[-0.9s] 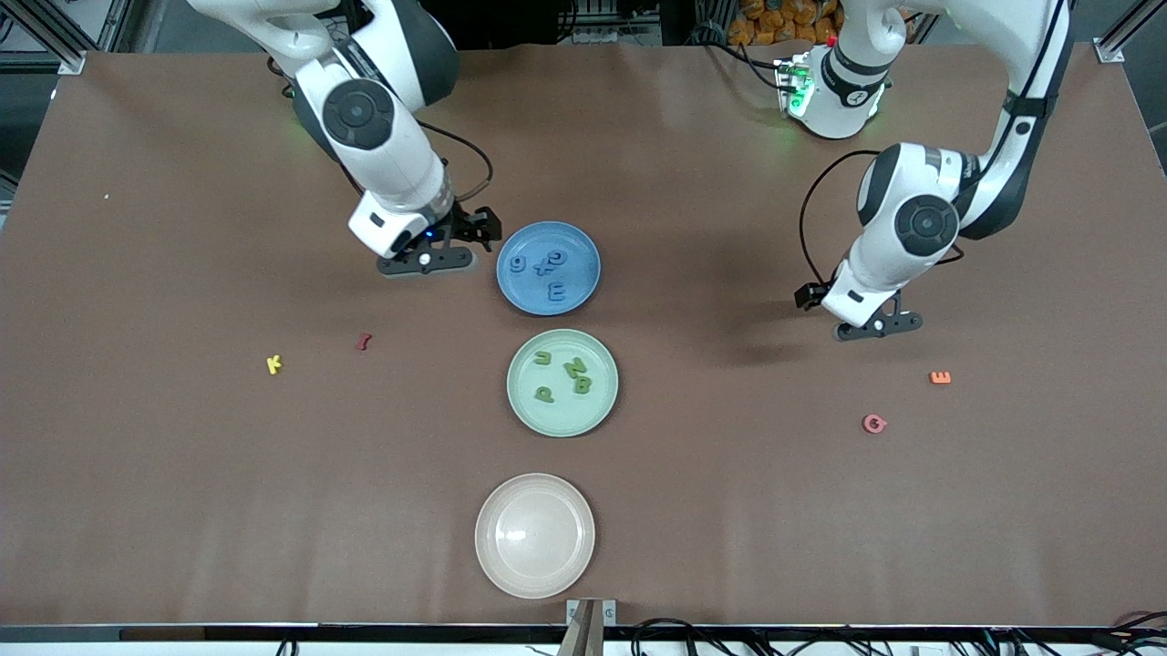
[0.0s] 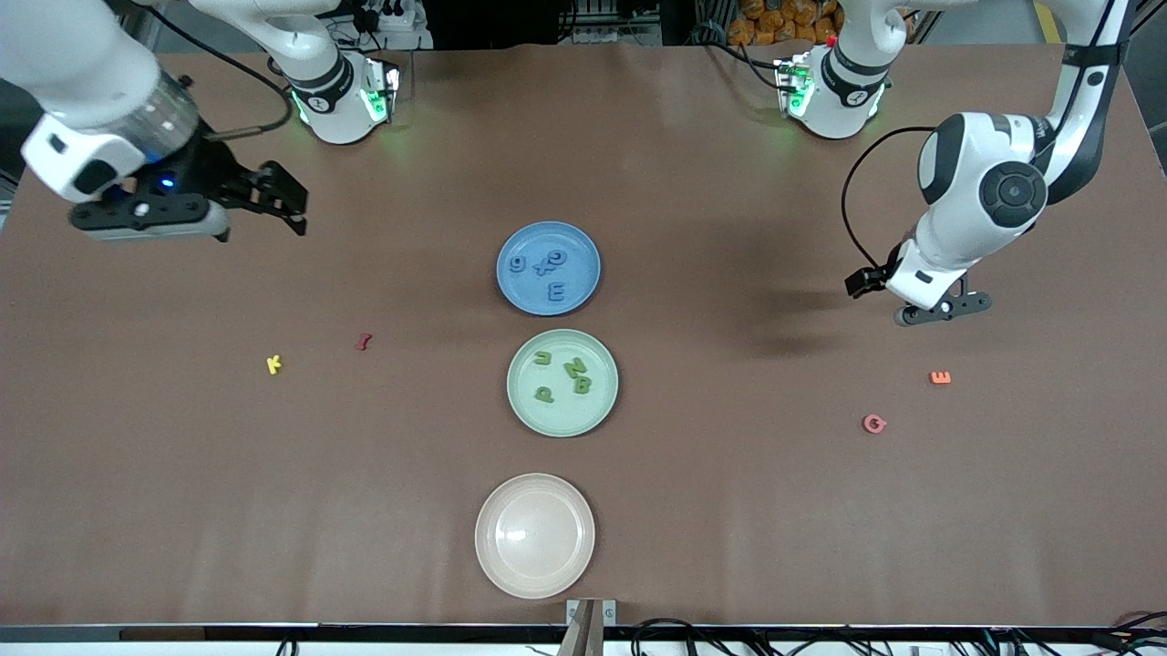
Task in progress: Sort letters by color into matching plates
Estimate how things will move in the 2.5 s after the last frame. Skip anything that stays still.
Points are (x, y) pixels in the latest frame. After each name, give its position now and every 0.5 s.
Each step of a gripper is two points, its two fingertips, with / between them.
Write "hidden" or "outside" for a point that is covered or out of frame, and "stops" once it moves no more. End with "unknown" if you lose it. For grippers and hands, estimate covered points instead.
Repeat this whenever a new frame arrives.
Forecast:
robot's left gripper: (856, 295)/(907, 284) (893, 275)/(950, 264) (966, 229)/(1038, 220) (1008, 223)/(1089, 216) (1002, 233)/(1084, 231) (1004, 230)/(1089, 231)
robot's right gripper: (230, 235)/(301, 228) (114, 234)/(193, 220) (75, 249)/(155, 239) (60, 250)/(140, 244) (62, 251)/(142, 245) (82, 251)/(159, 245)

